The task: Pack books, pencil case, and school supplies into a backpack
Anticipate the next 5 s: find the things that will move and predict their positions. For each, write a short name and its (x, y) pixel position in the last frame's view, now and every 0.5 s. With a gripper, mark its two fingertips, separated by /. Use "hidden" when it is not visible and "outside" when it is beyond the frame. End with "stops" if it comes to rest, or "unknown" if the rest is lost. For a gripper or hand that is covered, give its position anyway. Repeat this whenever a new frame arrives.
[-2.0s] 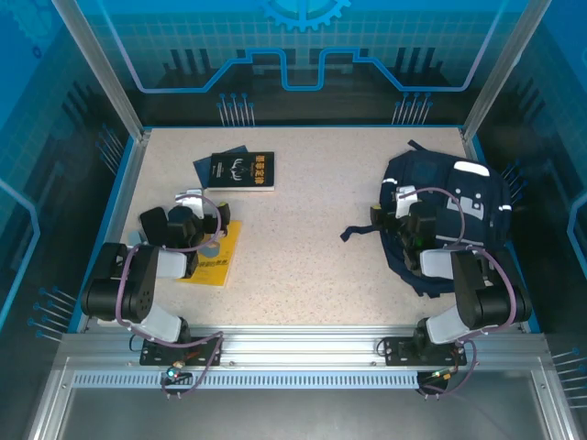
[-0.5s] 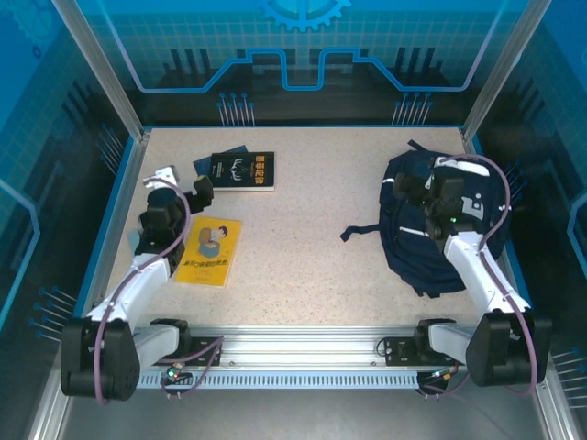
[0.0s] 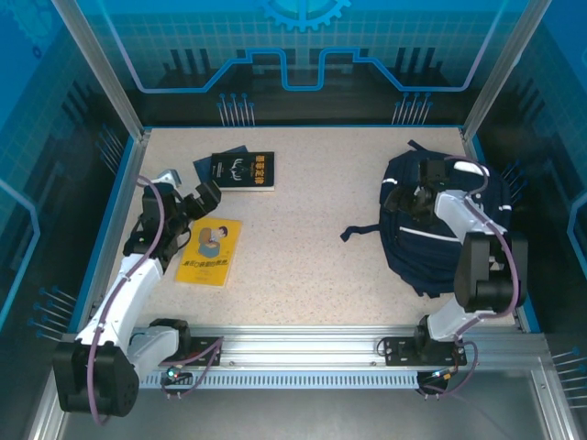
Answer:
navy backpack: (444, 220) (410, 218) (365, 224) (347, 226) (340, 218) (325, 205) (325, 205) (325, 205) (325, 203) (326, 200) (325, 196)
left gripper: (216, 187)/(210, 204) (233, 200)/(226, 216) (274, 206)/(266, 220) (334, 222)/(326, 231) (332, 220)/(325, 229) (318, 212)/(312, 222) (332, 244)/(321, 249) (334, 253)/(321, 256) (330, 247)/(318, 249) (323, 233)/(313, 236) (316, 219)/(309, 223)
right gripper: (386, 202)/(395, 213) (335, 199)/(340, 206) (333, 198)/(342, 208) (368, 225)/(383, 246) (360, 229)/(384, 252) (339, 214)/(368, 235) (367, 217)/(396, 239) (374, 217)/(403, 241) (375, 218)/(400, 240) (375, 218)/(395, 237) (373, 218)/(387, 232)

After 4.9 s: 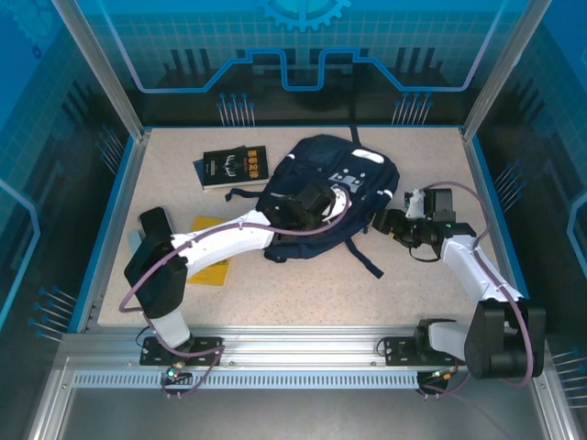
navy backpack: (327, 197) (319, 190) (316, 193) (316, 194) (315, 194) (314, 195) (315, 198) (315, 198) (315, 199) (312, 198) (308, 196)
black book with gold lettering: (236, 167) (234, 167) (232, 167) (232, 167) (231, 167) (228, 165) (227, 165) stops
left gripper: (317, 223)/(310, 226) (311, 205)/(305, 210) (307, 206)/(302, 211) (306, 207)/(301, 212) (305, 207)/(300, 212) (311, 204)/(305, 210) (316, 207)/(312, 213) (318, 208)/(313, 214) (319, 210)/(314, 215) (317, 215)/(312, 221) (314, 221)/(309, 229)
right gripper: (374, 219)/(391, 235) (368, 212)/(371, 223) (359, 203)/(363, 216) (356, 197)/(360, 210) (353, 195)/(359, 207) (331, 227)/(338, 240) (331, 239)/(338, 254) (334, 224)/(344, 241) (337, 208)/(350, 228) (330, 206)/(344, 223) (321, 207)/(335, 220)

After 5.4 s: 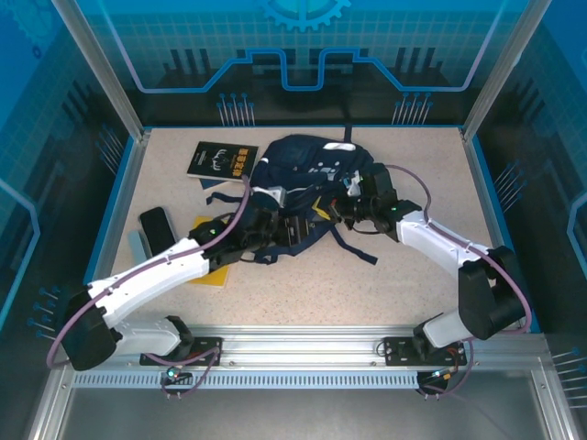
navy backpack: (305, 195) (303, 195) (300, 195) (297, 195) (295, 196) (302, 197) (312, 199) (311, 199) (310, 200) (320, 198) (331, 198)
left gripper: (312, 225)/(307, 235) (311, 230)/(306, 238) (309, 235)/(305, 241) (307, 239)/(303, 244) (298, 245)/(294, 250) (284, 250)/(280, 255) (278, 252)/(274, 257) (288, 254)/(283, 259) (298, 255)/(293, 261) (297, 257)/(293, 262) (309, 255)/(305, 260)
right gripper: (314, 207)/(327, 218) (309, 209)/(323, 219) (305, 210)/(319, 220) (302, 213)/(316, 222) (306, 218)/(319, 226) (320, 223)/(330, 230) (334, 224)/(343, 231) (333, 223)/(342, 231) (332, 223)/(341, 230) (347, 219)/(356, 227) (359, 215)/(374, 230)

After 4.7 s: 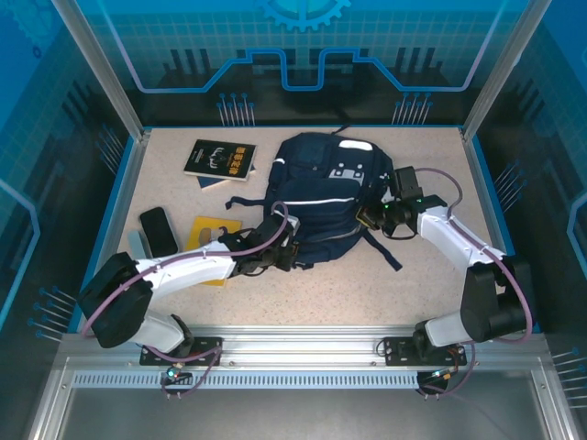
navy backpack: (327, 197) (334, 199) (339, 199) (341, 199) (341, 199) (341, 200) (344, 201) (346, 202) (343, 199) (338, 195) (338, 193)
yellow book: (209, 251) (209, 251) (209, 251) (209, 251) (209, 251) (209, 251) (209, 251) (209, 251) (209, 251) (214, 251) (226, 251)
left gripper: (295, 258)/(291, 263) (318, 253)/(314, 258) (340, 252)/(335, 258) (349, 252)/(344, 258) (348, 253)/(343, 258) (337, 251)/(332, 257) (313, 244)/(308, 250) (298, 233)/(292, 239) (289, 212)/(284, 222) (279, 202)/(272, 218) (274, 215)/(261, 234)
right gripper: (357, 217)/(365, 225) (360, 214)/(381, 233) (364, 227)/(381, 249) (363, 231)/(375, 252) (360, 235)/(369, 251) (362, 240)/(370, 252) (369, 241)/(377, 253) (373, 242)/(381, 254) (363, 237)/(374, 251) (342, 230)/(357, 246) (325, 228)/(337, 243)

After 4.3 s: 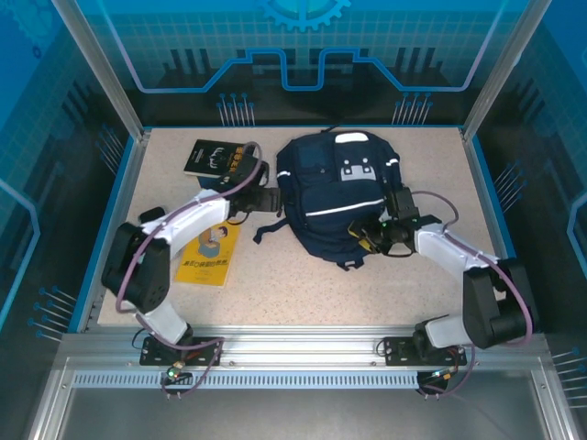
yellow book: (209, 251) (221, 251) (233, 250) (242, 250) (242, 250) (242, 250) (242, 250) (245, 243) (244, 238) (242, 226) (244, 199)
left gripper: (281, 196)/(277, 212) (276, 210)/(266, 227) (271, 224)/(254, 243) (261, 235)/(238, 257) (233, 237)/(210, 265) (236, 244)/(215, 272) (239, 246)/(218, 274) (239, 238)/(224, 265) (238, 236)/(227, 259) (237, 229)/(227, 248) (238, 209)/(230, 225)
right gripper: (349, 230)/(365, 247) (332, 229)/(345, 244) (314, 227)/(325, 241) (291, 226)/(300, 239) (255, 225)/(261, 241) (257, 229)/(261, 245) (258, 230)/(261, 246) (261, 228)/(264, 242) (261, 227)/(264, 242) (265, 222)/(271, 239) (278, 206)/(290, 228)

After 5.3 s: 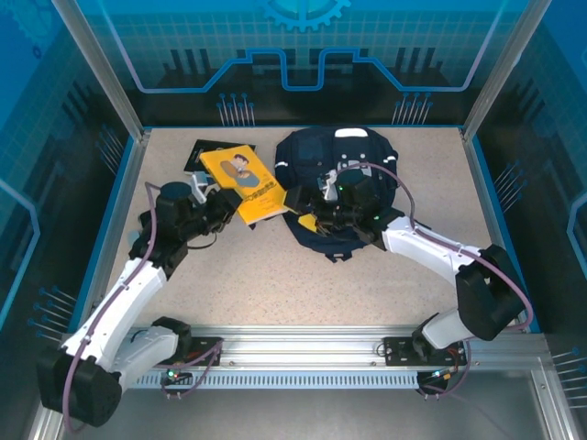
yellow book: (246, 183) (253, 183) (261, 183) (269, 183) (350, 183) (406, 197) (416, 211) (415, 215) (414, 217) (411, 218) (400, 218)
left gripper: (238, 196)/(231, 211) (242, 192)/(235, 212) (246, 188)/(239, 214) (250, 184)/(243, 215) (281, 201)/(269, 223) (340, 210)/(328, 221) (348, 219)/(334, 224) (346, 224)/(331, 230) (340, 220)/(329, 226) (334, 206)/(328, 210) (336, 183)/(330, 186)
right gripper: (285, 197)/(301, 221) (288, 196)/(300, 218) (291, 194)/(299, 215) (293, 192)/(298, 212) (363, 193)/(368, 205) (412, 206)/(416, 216) (422, 218)/(427, 228) (420, 223)/(425, 233) (420, 226)/(424, 236) (418, 227)/(423, 238) (413, 228)/(418, 238)

